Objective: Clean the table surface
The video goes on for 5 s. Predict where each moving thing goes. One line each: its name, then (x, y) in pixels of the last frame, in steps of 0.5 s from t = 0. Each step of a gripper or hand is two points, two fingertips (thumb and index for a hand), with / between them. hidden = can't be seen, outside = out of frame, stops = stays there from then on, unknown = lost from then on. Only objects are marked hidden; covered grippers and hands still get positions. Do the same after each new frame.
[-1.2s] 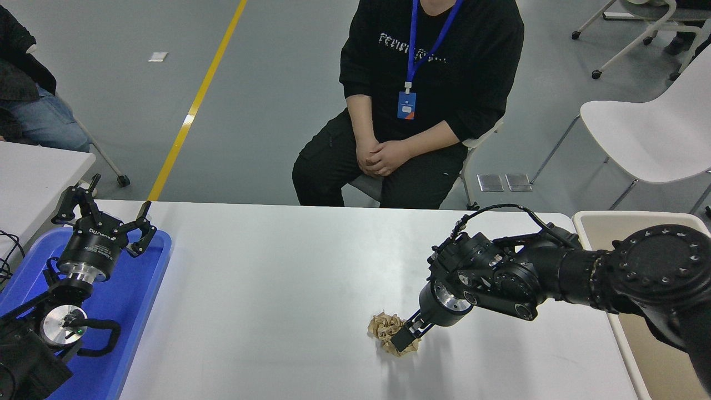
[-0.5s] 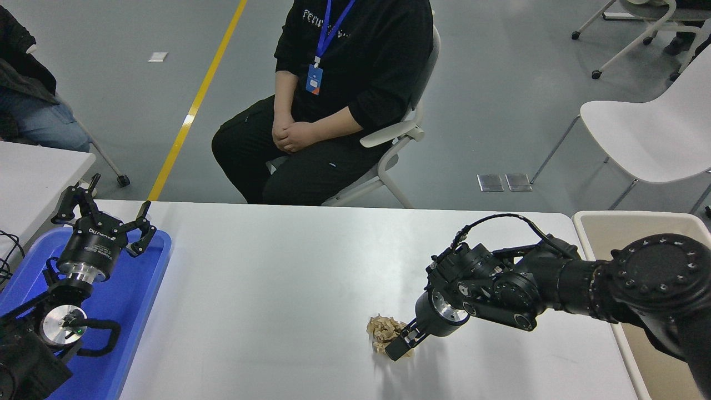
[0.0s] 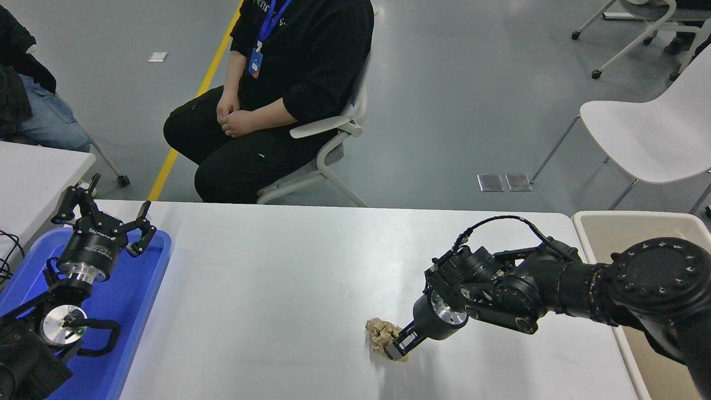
crumpled brown paper ball: (386, 338) (380, 338) (321, 267) (315, 162) (440, 66) (610, 61) (697, 98) hidden hidden (709, 311) (692, 313)
right gripper: (390, 354)/(394, 342) (392, 350)/(393, 341) (330, 281)/(333, 272) (316, 179)/(321, 173) (431, 78)/(443, 73) (597, 66)/(613, 61) (688, 97)/(703, 94) outside outside (699, 287)/(710, 299) (665, 303)/(706, 305)
human hand on the left: (235, 112)/(229, 130) (200, 103)/(193, 119) (189, 98)/(181, 114) (209, 94)/(201, 110) (248, 85)/(239, 102) (292, 84)/(285, 100) (330, 86)/(324, 103) (372, 94)/(366, 110) (424, 99)/(419, 114) (451, 100)/(447, 114) (481, 101)/(479, 116)
human hand on the right: (224, 118)/(221, 127) (190, 110)/(189, 120) (177, 108)/(178, 117) (196, 107)/(197, 116) (233, 99)/(234, 108) (281, 96)/(281, 105) (324, 96)/(322, 106) (370, 100)/(365, 112) (424, 101)/(417, 117) (451, 99)/(446, 117) (478, 94)/(477, 115)

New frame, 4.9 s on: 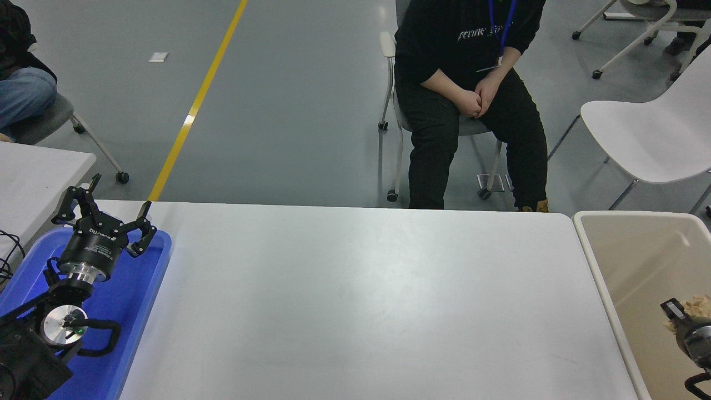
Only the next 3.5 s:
right gripper: (665, 303)/(705, 307) (665, 300)/(708, 298) (675, 272)/(710, 284) outside outside (659, 110)/(665, 81) (608, 119)/(636, 84) (574, 131)/(619, 91)
human hand on the left: (480, 100)/(478, 114) (487, 107)/(483, 122) (498, 129)/(495, 144) (505, 137)/(503, 152) (505, 130)/(501, 145) (504, 121)/(500, 137) (492, 101)/(489, 116) (483, 87)/(481, 101)
human hand on the right: (477, 92)/(475, 113) (483, 99)/(481, 120) (496, 119)/(493, 140) (503, 127)/(501, 149) (502, 121)/(499, 143) (502, 114)/(497, 135) (498, 114)/(494, 134) (494, 116)/(492, 133)

